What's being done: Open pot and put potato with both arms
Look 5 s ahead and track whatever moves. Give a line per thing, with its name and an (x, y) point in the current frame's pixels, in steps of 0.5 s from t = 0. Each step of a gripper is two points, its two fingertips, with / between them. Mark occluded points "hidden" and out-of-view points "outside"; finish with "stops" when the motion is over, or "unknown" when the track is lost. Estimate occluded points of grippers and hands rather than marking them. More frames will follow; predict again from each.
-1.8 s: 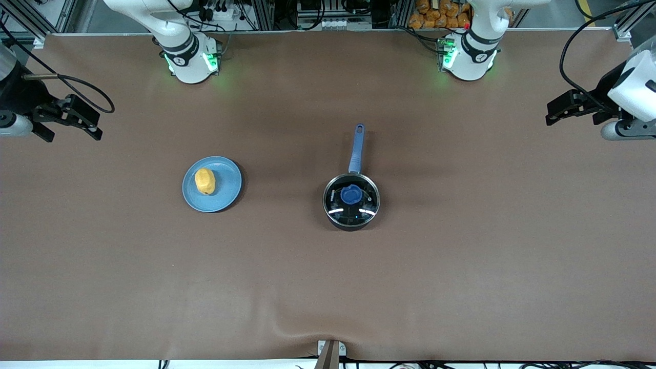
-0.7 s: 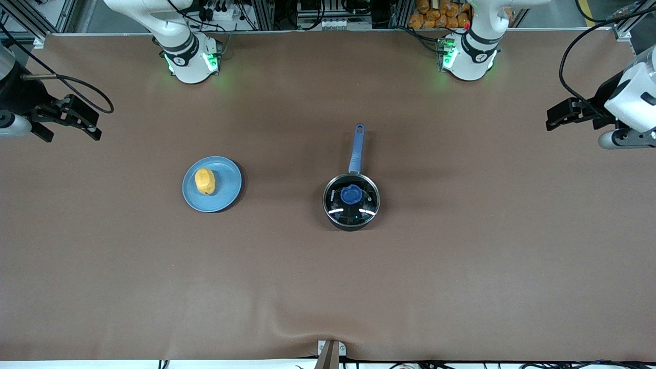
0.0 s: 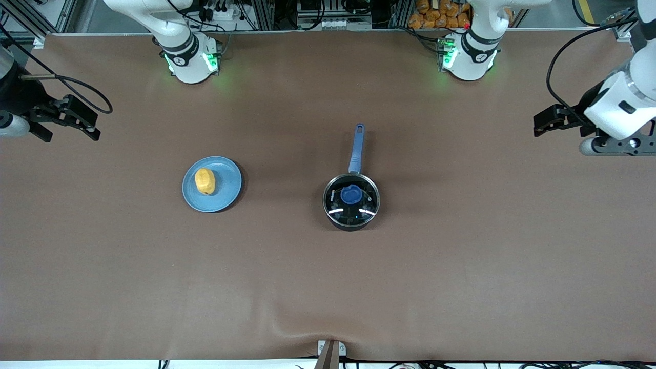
glass lid with blue knob: (352, 200) (352, 200) (352, 200) (352, 200) (352, 200) (352, 200) (352, 200) (352, 200) (365, 201) (427, 208) (480, 214)
robot's left gripper: (536, 133)/(578, 133) (508, 142)/(549, 143) (429, 162)/(466, 163) (368, 186)/(402, 184) (343, 202)/(371, 191) (338, 200)/(364, 188) (338, 201)/(364, 189) (342, 200)/(360, 191) (340, 199)/(360, 191) (427, 209)/(450, 202) (474, 213)/(493, 208)
robot's right gripper: (53, 138)/(97, 137) (51, 138)/(95, 137) (52, 138)/(96, 137) (55, 137)/(98, 136) (58, 139)/(101, 137) (60, 142)/(103, 140) (64, 143)/(106, 141) (73, 148)/(114, 146) (120, 175)/(155, 172) (158, 183)/(189, 177) (179, 189)/(206, 183)

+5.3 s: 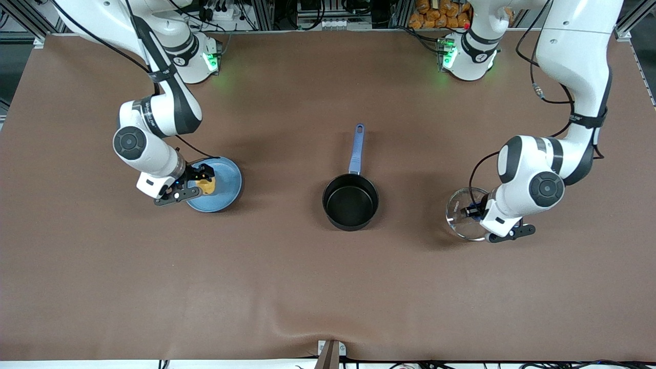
yellow potato: (205, 181) (205, 181) (206, 181) (207, 181) (204, 183) (206, 183) (232, 183) (268, 189) (312, 198) (339, 200) (349, 192)
robot's left gripper: (467, 213)/(485, 209) (464, 215)/(482, 211) (464, 215)/(483, 211) (487, 222)/(515, 215) (516, 202)/(552, 194) (530, 174)/(569, 165) (532, 166)/(571, 157) stops
robot's right gripper: (181, 187)/(208, 179) (186, 188)/(212, 181) (189, 186)/(215, 179) (193, 184)/(217, 178) (198, 184)/(213, 180) (190, 185)/(207, 180) (212, 184)/(230, 179) (267, 183)/(287, 180) (307, 198)/(325, 196) (328, 204)/(345, 199) (338, 195)/(354, 190)

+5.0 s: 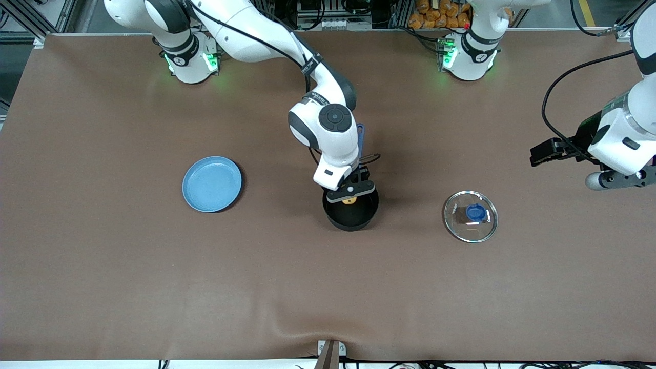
robot's right gripper: (338, 195)/(355, 191) (342, 197)/(358, 193) (343, 199)/(359, 195) (343, 199)/(359, 195) (344, 199)/(360, 195) (343, 199)/(360, 195) (340, 200)/(364, 195) (333, 198)/(358, 193) (282, 176)/(314, 175) (190, 152)/(226, 150) (90, 149)/(127, 147)

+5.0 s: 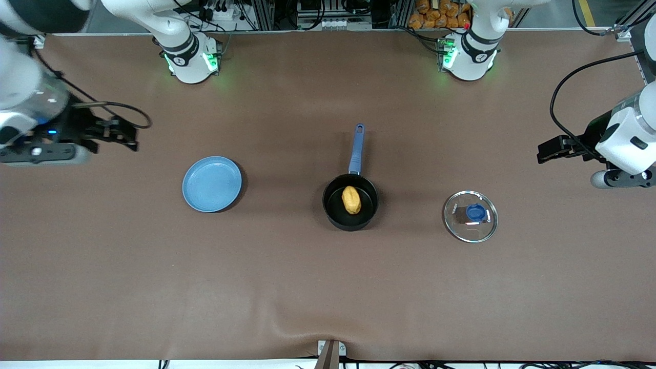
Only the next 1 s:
robot's right gripper: (96, 149)/(132, 147) (34, 142)/(72, 138) (33, 141)/(72, 136)

